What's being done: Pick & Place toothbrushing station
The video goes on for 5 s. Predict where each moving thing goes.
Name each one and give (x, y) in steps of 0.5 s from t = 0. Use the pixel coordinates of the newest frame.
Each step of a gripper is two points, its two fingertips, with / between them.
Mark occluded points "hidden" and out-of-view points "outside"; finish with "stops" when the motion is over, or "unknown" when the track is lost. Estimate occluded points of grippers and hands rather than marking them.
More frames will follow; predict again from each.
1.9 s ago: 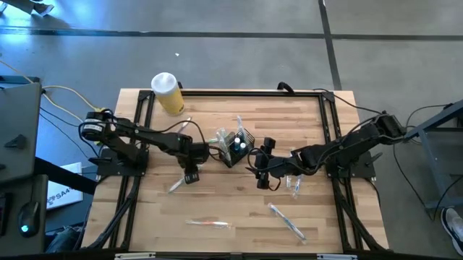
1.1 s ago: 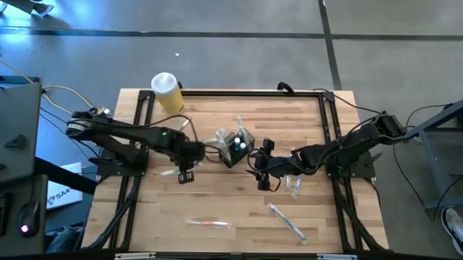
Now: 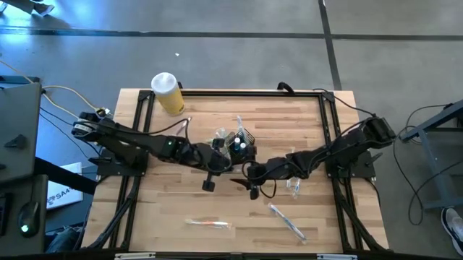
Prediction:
green wrapped toothbrush: hidden hidden hidden hidden hidden (261, 155) (263, 137) (259, 137) (252, 137) (247, 135) (246, 136)
robot's left gripper: (234, 169)/(234, 169) (233, 170)/(233, 170) (233, 170)/(233, 170) (233, 172)/(232, 174) (231, 168)/(229, 178) (214, 166)/(213, 175) (204, 149)/(204, 158) (200, 134)/(201, 143) (211, 135)/(211, 142) stops
robot's right gripper: (230, 179)/(230, 166) (231, 184)/(231, 170) (232, 177)/(232, 174) (233, 177)/(233, 174) (247, 178)/(247, 176) (266, 159)/(267, 157) (265, 138)/(266, 135) (257, 137)/(258, 135) (253, 139)/(254, 137) (251, 139)/(252, 137) (249, 141)/(252, 136)

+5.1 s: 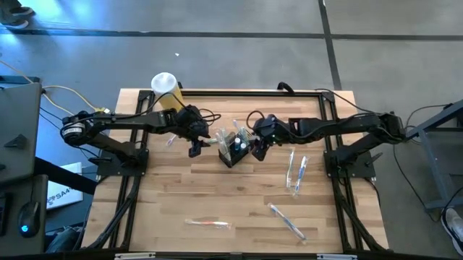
green wrapped toothbrush: (216, 140) (216, 140) (216, 140) (216, 140) (216, 140) (214, 135) (209, 124) (205, 120) (209, 140) (215, 154) (218, 157)
robot's left gripper: (210, 138)/(210, 145) (210, 138)/(210, 145) (211, 142)/(210, 150) (213, 136)/(213, 143) (213, 137)/(213, 144) (208, 141)/(208, 142) (197, 136)/(197, 137) (189, 123)/(189, 123) (197, 145)/(197, 146) (208, 158)/(208, 159) (210, 159)/(210, 159)
robot's right gripper: (248, 141)/(251, 135) (246, 133)/(251, 123) (246, 146)/(250, 135) (246, 151)/(249, 140) (244, 152)/(247, 141) (243, 157)/(246, 145) (244, 160)/(246, 149) (244, 166)/(246, 154) (235, 166)/(236, 153) (229, 161)/(229, 146) (229, 160)/(229, 147)

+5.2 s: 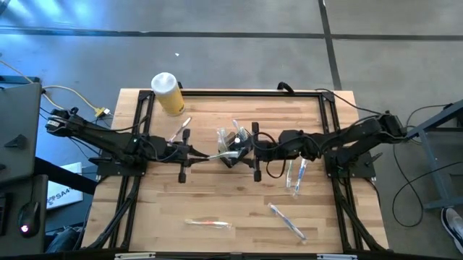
green wrapped toothbrush: (218, 156) (220, 158) (226, 160) (232, 151) (236, 150) (234, 148) (233, 148) (232, 147) (230, 146) stops
robot's left gripper: (210, 158)/(210, 159) (210, 159)/(209, 159) (208, 146)/(209, 155) (206, 144)/(207, 154) (204, 142)/(206, 152) (204, 142)/(205, 152) (204, 142)/(205, 152) (204, 141)/(205, 151) (205, 144)/(205, 154) (194, 134)/(196, 143) (179, 132)/(183, 139)
robot's right gripper: (228, 157)/(228, 148) (228, 156)/(228, 155) (230, 157)/(230, 156) (236, 149)/(236, 149) (239, 147)/(240, 146) (233, 151)/(233, 150) (235, 148)/(235, 148) (235, 147)/(235, 146) (233, 150)/(234, 144) (230, 154)/(231, 145) (231, 168)/(231, 158)

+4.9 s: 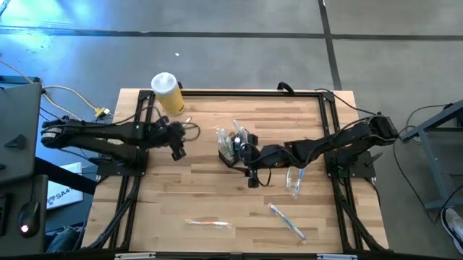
pink wrapped toothbrush: (179, 132) (179, 132) (179, 132) (180, 133) (181, 134) (185, 142) (197, 160) (204, 162) (208, 155) (211, 147) (215, 150)
robot's left gripper: (181, 132)/(185, 140) (172, 129)/(178, 135) (168, 132)/(174, 137) (169, 139)/(172, 142) (172, 141)/(172, 141) (172, 141)/(172, 141) (191, 153)/(191, 153) (199, 152)/(199, 152) (202, 140)/(202, 140) (207, 138)/(207, 138) (212, 142)/(212, 142)
robot's right gripper: (231, 167)/(231, 157) (232, 168)/(232, 159) (232, 169)/(232, 159) (232, 171)/(232, 162) (233, 172)/(233, 163) (234, 174)/(233, 165) (233, 174)/(233, 165) (234, 175)/(233, 166) (237, 180)/(237, 170) stops

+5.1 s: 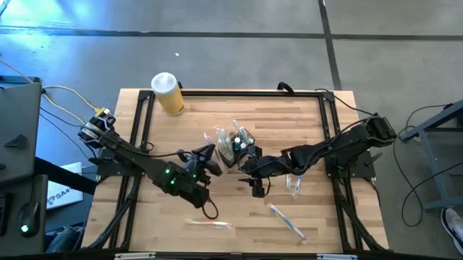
pink wrapped toothbrush: (216, 150) (220, 143) (223, 138) (224, 139) stops
robot's left gripper: (215, 144)/(215, 144) (221, 135)/(221, 135) (222, 128)/(222, 128) (225, 133)/(225, 133) (224, 134)/(224, 134) (225, 134)/(224, 134) (228, 136)/(227, 136) (229, 136)/(228, 136) (228, 135)/(227, 134) (225, 130)/(224, 130) (224, 134)/(223, 134)

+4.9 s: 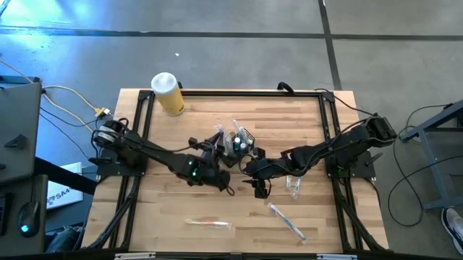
robot's left gripper: (223, 132)/(222, 131) (223, 132)/(222, 132) (224, 135)/(223, 135) (222, 136)/(221, 136) (220, 138)/(219, 138) (225, 144)/(224, 143) (226, 145)/(225, 144) (226, 145)/(226, 145) stops

